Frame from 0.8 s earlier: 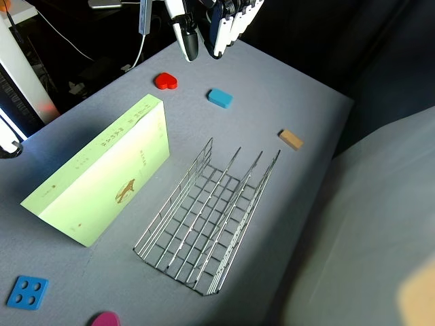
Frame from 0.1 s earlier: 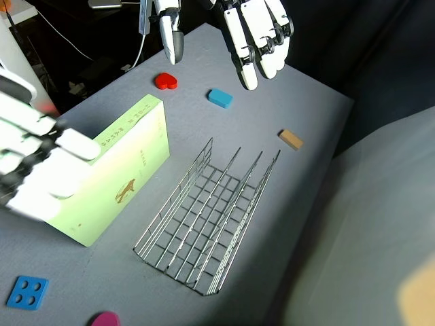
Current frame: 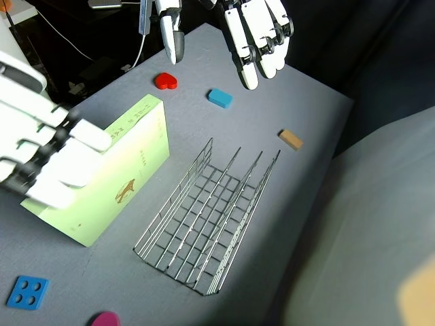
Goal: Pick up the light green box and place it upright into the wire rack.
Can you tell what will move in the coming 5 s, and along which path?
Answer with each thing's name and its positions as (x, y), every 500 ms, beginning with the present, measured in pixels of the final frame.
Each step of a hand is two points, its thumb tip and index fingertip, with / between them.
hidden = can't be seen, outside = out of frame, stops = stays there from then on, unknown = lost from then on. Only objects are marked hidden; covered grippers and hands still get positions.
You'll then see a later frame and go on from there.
light green box: (105, 171) (105, 171) (105, 171) (105, 171) (105, 171) (105, 171) (99, 163) (94, 151) (131, 152) (163, 152) (179, 160)
left robot hand: (51, 136)/(109, 143) (85, 129)/(145, 113) (95, 135)/(159, 133) (97, 139)/(161, 144) (100, 141)/(164, 152) (109, 142)/(146, 150) (104, 131)/(136, 140) (98, 112)/(135, 123) (139, 97)/(179, 109) (166, 105)/(204, 115) (180, 120)/(217, 129)
right robot hand: (175, 62)/(252, 87) (186, 62)/(260, 86) (203, 62)/(274, 83) (213, 59)/(282, 76) (213, 59)/(280, 76) (211, 60)/(276, 78) (205, 64)/(268, 84) (200, 67)/(261, 89) (200, 67)/(261, 89) (203, 66)/(265, 88) (205, 65)/(267, 87)

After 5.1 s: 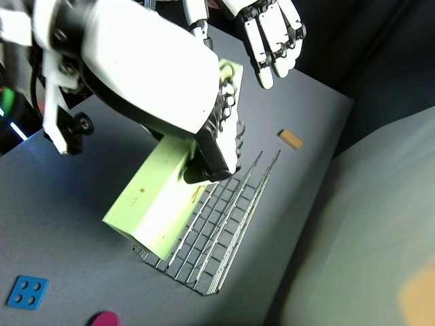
light green box: (181, 162) (186, 174) (190, 185) (187, 190) (187, 192) (186, 193) (182, 199) (184, 196) (185, 193) stops
left robot hand: (182, 123)/(220, 132) (187, 138)/(221, 146) (191, 153)/(222, 159) (188, 160)/(217, 165) (188, 162)/(217, 168) (186, 164)/(215, 170) (181, 170)/(211, 177) (178, 167)/(219, 174) (171, 162)/(225, 166) (160, 154)/(228, 150) (151, 148)/(230, 138)
right robot hand: (206, 65)/(268, 86) (206, 65)/(266, 86) (206, 65)/(264, 86) (206, 65)/(264, 86) (206, 65)/(266, 86) (181, 71)/(244, 99) (160, 77)/(223, 107) (155, 78)/(218, 110) (152, 79)/(214, 111) stops

